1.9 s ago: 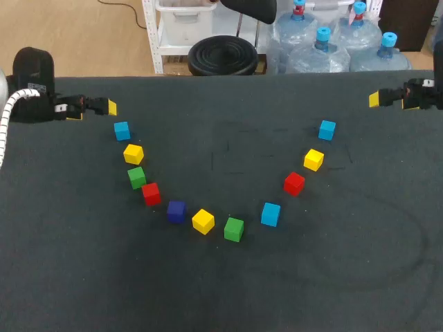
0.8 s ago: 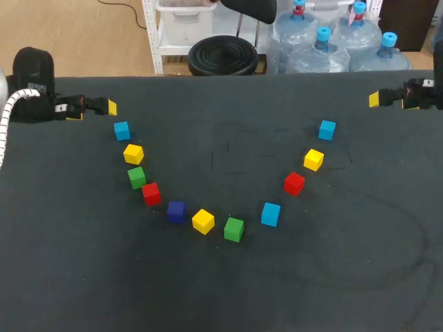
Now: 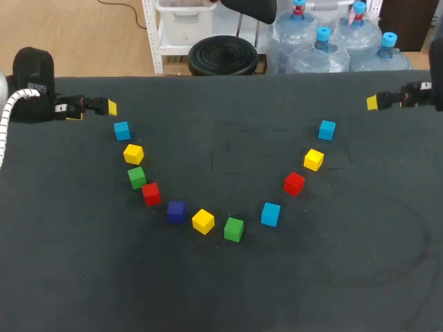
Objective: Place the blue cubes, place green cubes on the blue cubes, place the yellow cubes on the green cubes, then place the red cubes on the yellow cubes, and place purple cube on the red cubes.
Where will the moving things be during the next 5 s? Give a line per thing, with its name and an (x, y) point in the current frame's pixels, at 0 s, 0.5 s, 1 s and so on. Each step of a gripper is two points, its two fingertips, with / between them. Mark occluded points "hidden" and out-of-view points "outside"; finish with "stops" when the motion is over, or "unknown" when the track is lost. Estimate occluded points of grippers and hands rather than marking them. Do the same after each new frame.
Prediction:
light blue cube: (327, 130) (327, 130) (327, 130) (327, 130) (327, 130) (327, 130) (327, 130) (327, 130) (322, 127) (315, 122) (309, 118)
robot's right gripper: (371, 106)/(401, 103) (376, 119)/(401, 100) (370, 138)/(383, 108) (349, 142)/(356, 115) (334, 141)/(338, 117) (332, 139)/(336, 119) (328, 137)/(335, 116) (330, 139)/(336, 123) (329, 136)/(332, 126) (329, 133)/(331, 126) (318, 122)/(318, 113)

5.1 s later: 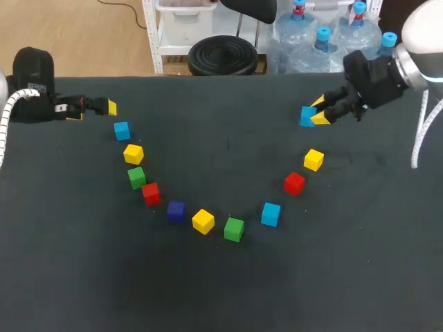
light blue cube: (308, 117) (283, 133) (258, 149) (242, 158) (233, 162) stops
robot's right gripper: (314, 120)/(314, 111) (284, 136)/(283, 127) (261, 153)/(260, 143) (244, 166)/(242, 156) (240, 164)/(238, 155) stops

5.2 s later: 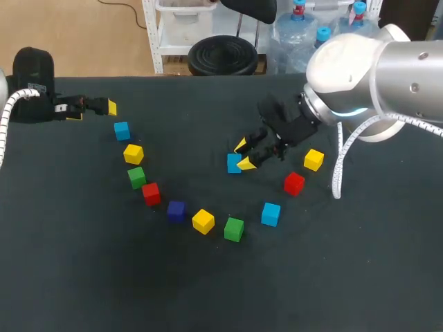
robot's right gripper: (240, 166)/(238, 154) (239, 164)/(237, 152) (251, 161)/(250, 136) (246, 168)/(245, 147) (241, 166)/(239, 151) (241, 166)/(240, 153) (242, 167)/(241, 154) (258, 159)/(258, 140) (285, 163)/(288, 143) (300, 197)/(308, 171) (289, 217)/(299, 189)

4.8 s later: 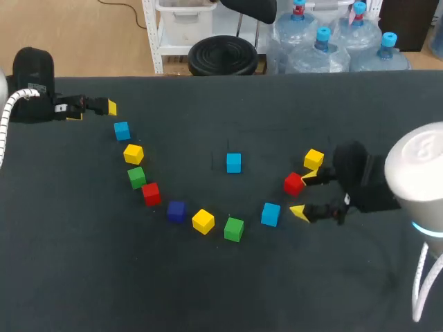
light blue cube: (271, 214) (271, 214) (271, 214) (271, 214) (271, 211) (272, 191) (268, 173) (258, 168) (255, 165) (253, 163) (253, 162)
robot's right gripper: (295, 209)/(305, 182) (284, 224)/(293, 196) (273, 227)/(281, 201) (271, 223)/(278, 203) (272, 216)/(276, 204) (273, 197)/(276, 185) (272, 174)/(272, 163) (258, 171)/(258, 160) (258, 167)/(258, 157) (255, 165)/(255, 155) (255, 164)/(255, 154)

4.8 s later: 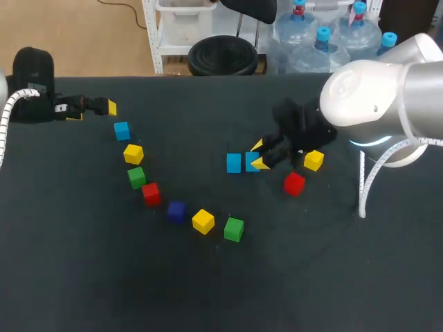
robot's right gripper: (254, 164)/(254, 154) (255, 165)/(255, 154) (255, 165)/(255, 154) (255, 165)/(255, 155) (255, 165)/(255, 155) (254, 165)/(254, 155) (255, 166)/(255, 155) (255, 167)/(256, 155) (256, 165)/(256, 153) (267, 163)/(269, 140) (275, 161)/(276, 149)

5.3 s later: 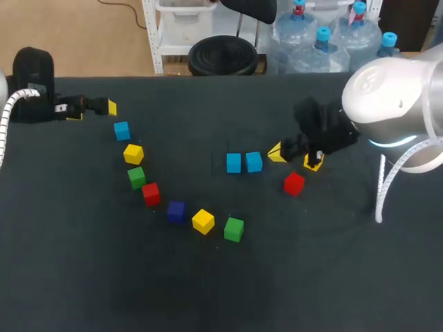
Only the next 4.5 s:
robot's right gripper: (272, 157)/(272, 157) (269, 160)/(269, 160) (265, 161)/(265, 161) (263, 161)/(263, 161) (261, 160)/(261, 160) (274, 151)/(274, 151) (307, 137)/(309, 132) (337, 144)/(348, 122) (355, 153)/(361, 122) (356, 152)/(361, 122)

